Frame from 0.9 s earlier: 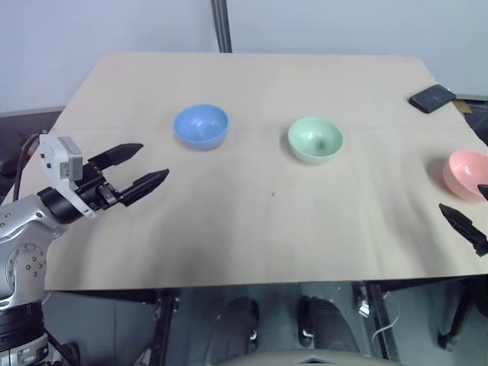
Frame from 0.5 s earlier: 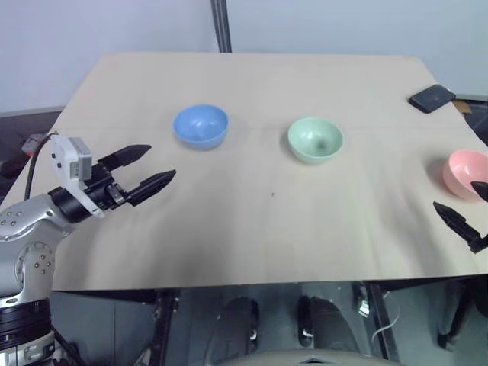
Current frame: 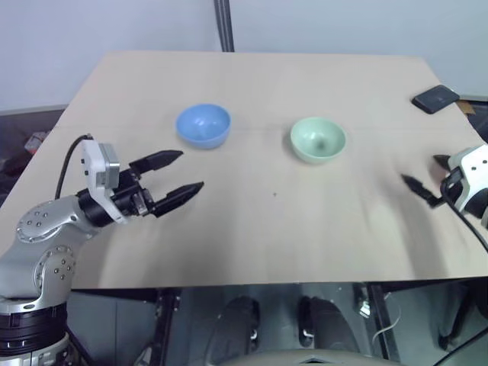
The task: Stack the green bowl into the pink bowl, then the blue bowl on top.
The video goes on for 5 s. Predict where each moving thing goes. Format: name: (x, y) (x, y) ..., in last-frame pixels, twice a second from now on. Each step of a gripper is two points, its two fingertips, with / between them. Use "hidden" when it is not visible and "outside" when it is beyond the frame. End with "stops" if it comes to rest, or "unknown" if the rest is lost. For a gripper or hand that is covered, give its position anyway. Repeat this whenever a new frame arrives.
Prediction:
pink bowl: (469, 175) (468, 172) (436, 172) (367, 180) (298, 188) (284, 190) stops
green bowl: (314, 140) (314, 140) (314, 140) (314, 140) (314, 140) (308, 150) (297, 168) (287, 185) stops
blue bowl: (198, 127) (198, 127) (198, 127) (198, 127) (198, 127) (198, 127) (198, 127) (198, 127) (198, 127) (202, 125) (246, 138)
left gripper: (183, 153)/(204, 183) (210, 162)/(220, 204) (216, 168)/(224, 210) (200, 171)/(215, 205) (185, 174)/(206, 201) (176, 169)/(201, 192) (169, 159)/(197, 179) (161, 150)/(193, 166) (180, 139)/(204, 153) (205, 139)/(219, 147) (246, 160)/(255, 168)
right gripper: (401, 174)/(433, 156) (429, 178)/(449, 167) (415, 175)/(431, 162) (367, 166)/(381, 145) (318, 157)/(330, 127) (305, 175)/(311, 144) (294, 191)/(297, 158) (284, 208)/(282, 172) (293, 178)/(307, 139) (304, 165)/(325, 128) (328, 164)/(354, 131)

